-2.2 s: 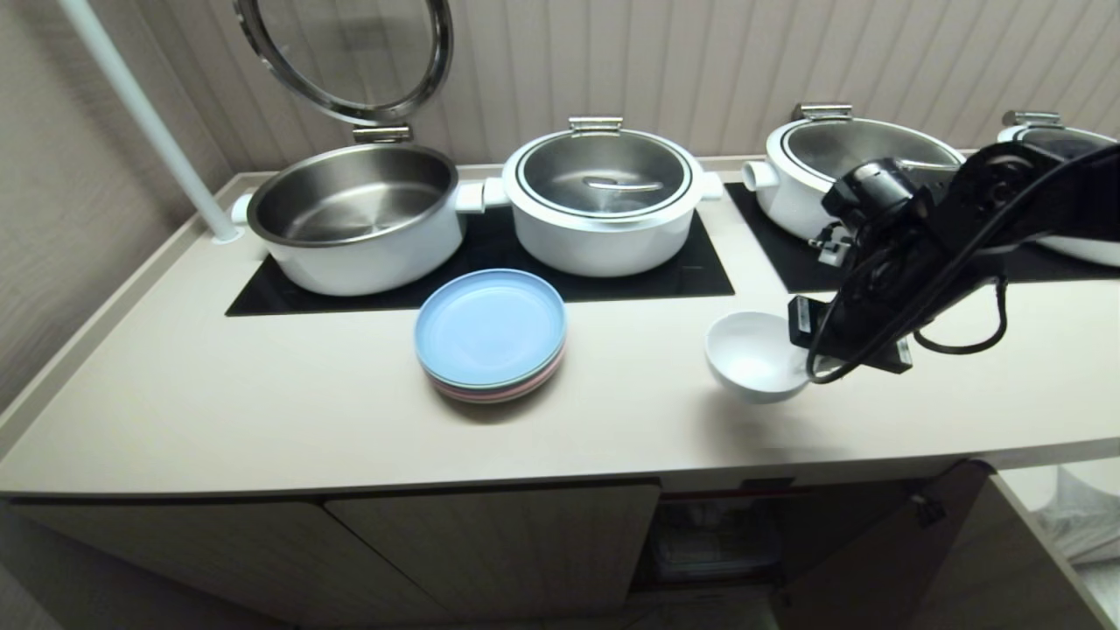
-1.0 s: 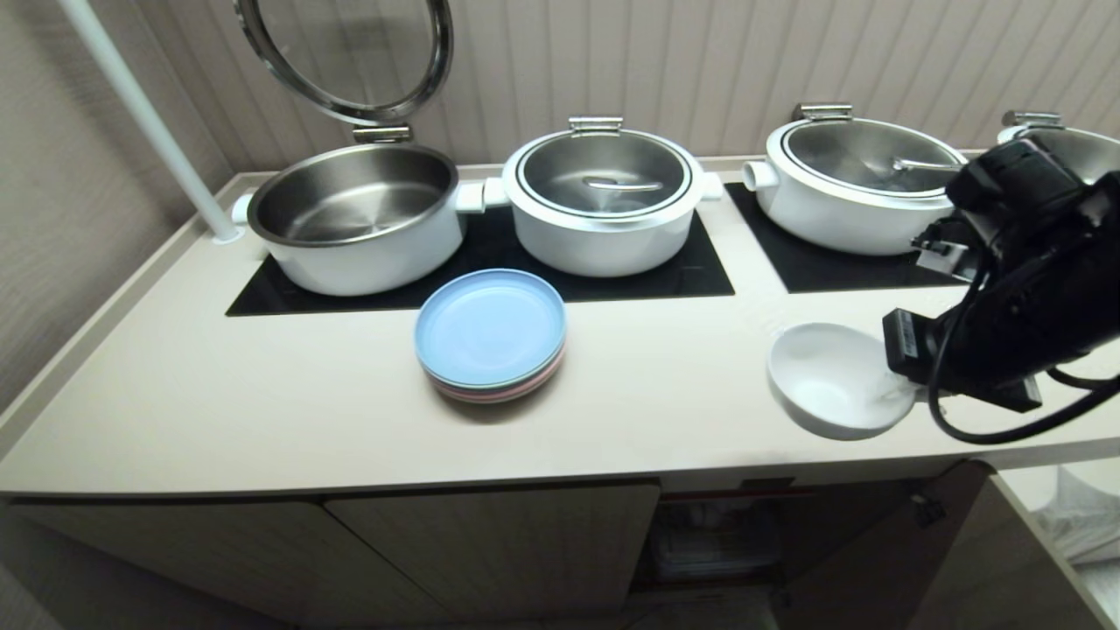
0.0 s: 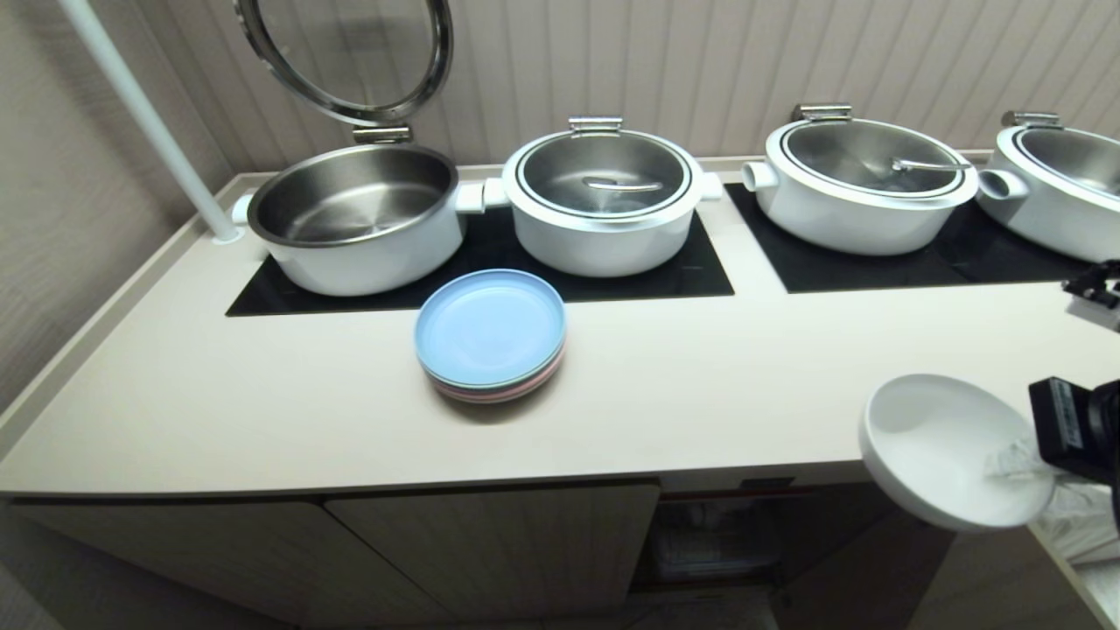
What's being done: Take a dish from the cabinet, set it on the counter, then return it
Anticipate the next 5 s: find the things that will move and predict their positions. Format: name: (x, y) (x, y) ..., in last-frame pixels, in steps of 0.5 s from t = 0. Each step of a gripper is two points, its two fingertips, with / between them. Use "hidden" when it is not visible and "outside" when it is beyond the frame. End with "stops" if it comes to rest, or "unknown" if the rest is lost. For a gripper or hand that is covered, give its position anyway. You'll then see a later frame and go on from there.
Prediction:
white bowl: (957, 452) (1012, 521) (1049, 569) (1081, 623) (1100, 625) hidden hidden hidden hidden hidden hidden
robot's right gripper: (992, 463)/(1003, 467) (1052, 530)/(1064, 534) (1086, 575)/(1098, 579) outside outside outside outside stops

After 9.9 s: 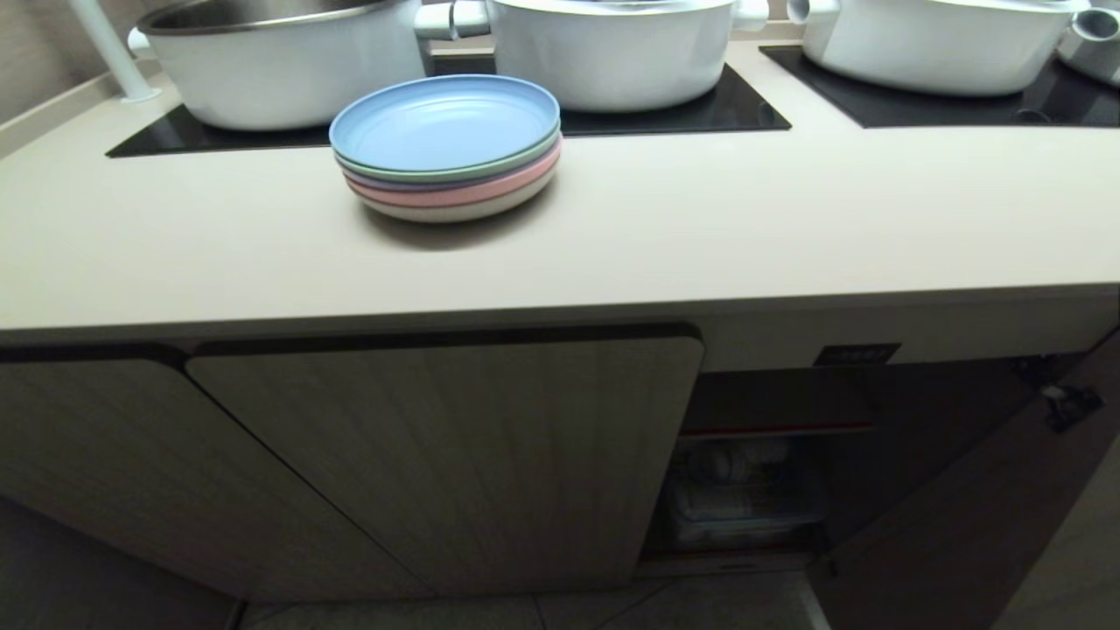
white bowl: hidden hidden hidden hidden hidden hidden hidden hidden (1027, 623) (985, 582) (954, 541)
robot's right gripper: outside outside outside outside outside outside outside outside outside (1016, 602)/(1026, 607) (981, 561)/(991, 567)

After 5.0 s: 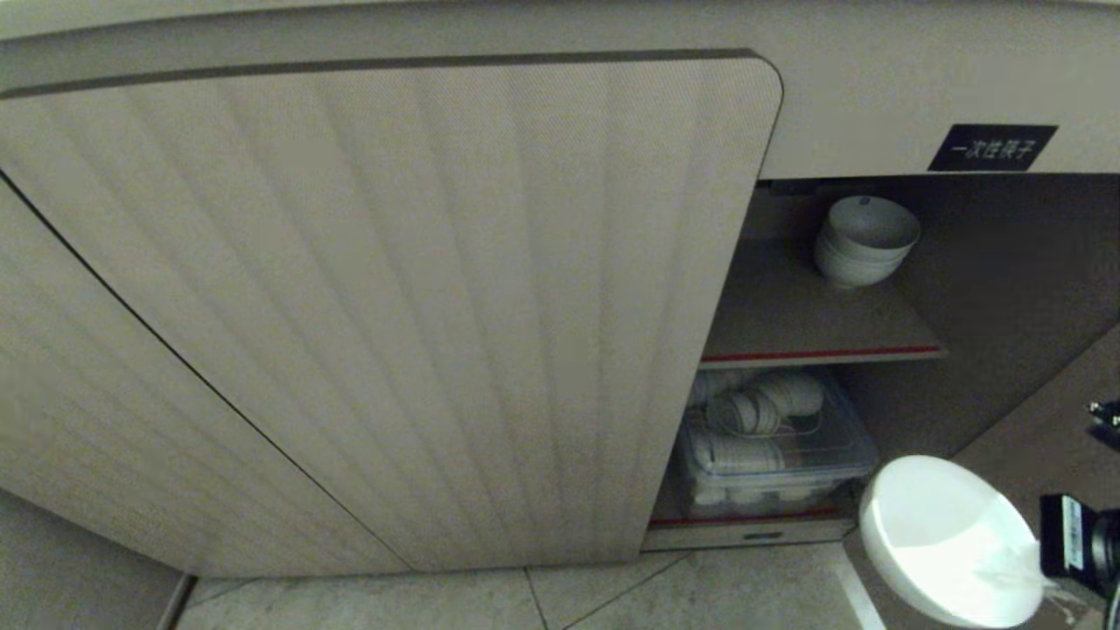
white bowl: (954, 541) (926, 501) (896, 464) (881, 443) (868, 422) (859, 407) (850, 393) (841, 379) (829, 367) (824, 357) (818, 348)
robot's right gripper: (981, 561)/(991, 567) (952, 527)/(962, 533) (923, 491)/(932, 497) (908, 473)/(916, 479) (894, 453)/(901, 459) (879, 434)/(887, 441) (872, 418)/(878, 425) (866, 414)/(873, 421) (856, 401)/(863, 407) (853, 394)/(860, 401) (845, 380)/(851, 386)

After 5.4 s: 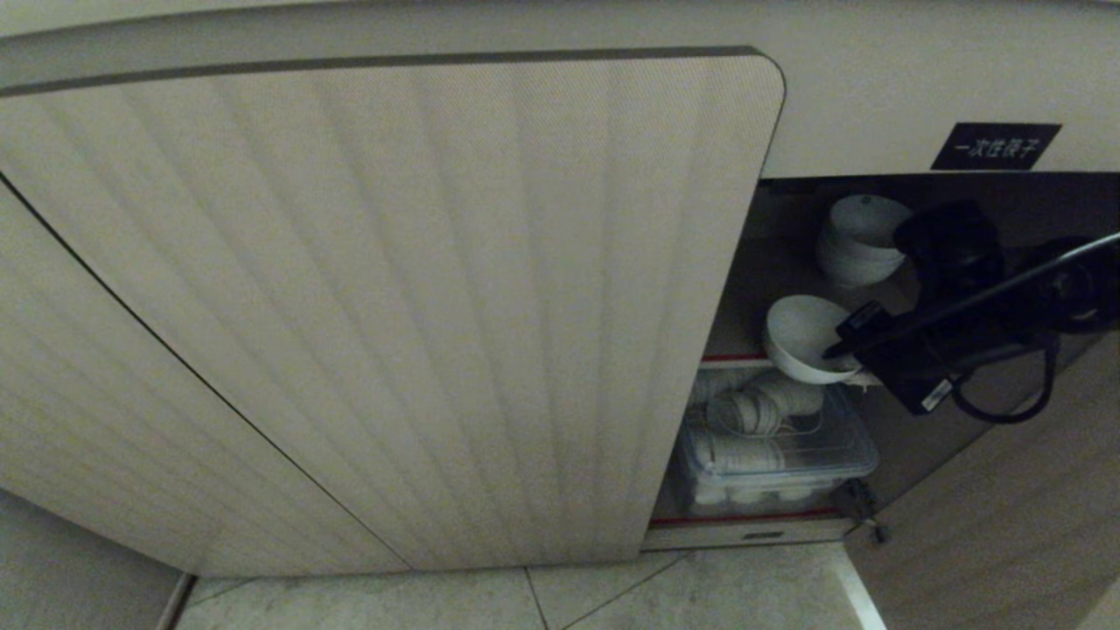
white bowl: (814, 340) (808, 330) (802, 322) (794, 313) (790, 310) (786, 307) (783, 303) (779, 299) stops
robot's right gripper: (837, 369)/(843, 375) (831, 363)/(837, 369) (824, 354)/(829, 359) (815, 341)/(820, 347) (810, 339)/(815, 344) (806, 337)/(811, 343) (801, 334)/(805, 339) (797, 331)/(802, 336) stops

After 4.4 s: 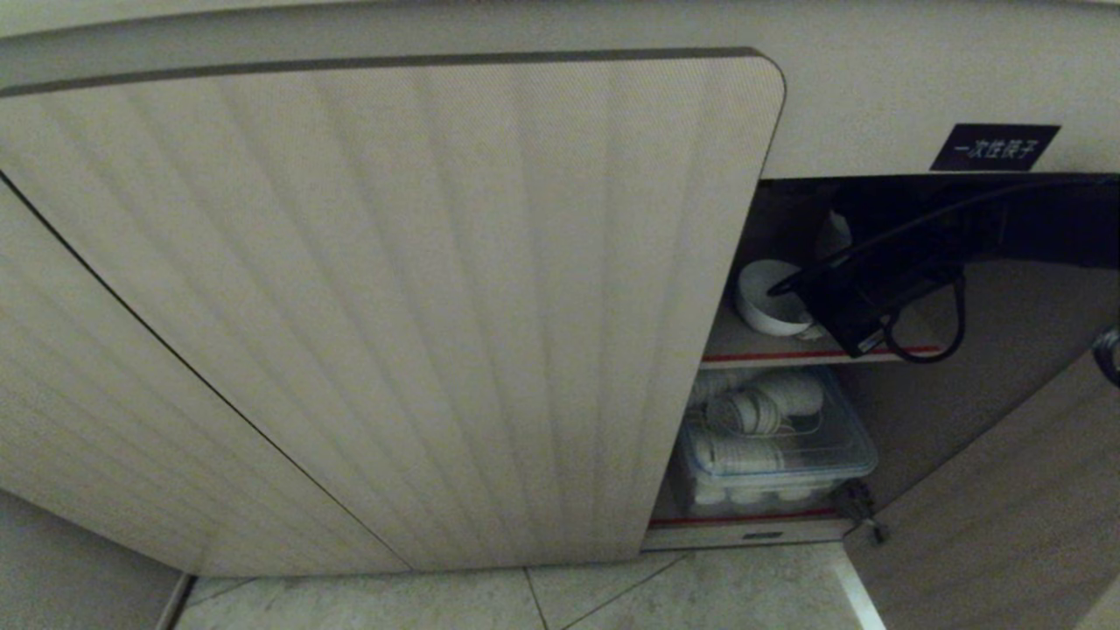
robot's right gripper: (794, 330)/(798, 336) (793, 327)/(798, 332) (791, 324)/(796, 330) (790, 327)/(794, 332) (780, 318)/(802, 342) (771, 303)/(810, 346) (767, 299)/(816, 348) (770, 303)/(829, 347) (767, 296)/(831, 336) (766, 286)/(832, 322) (768, 275)/(835, 307)

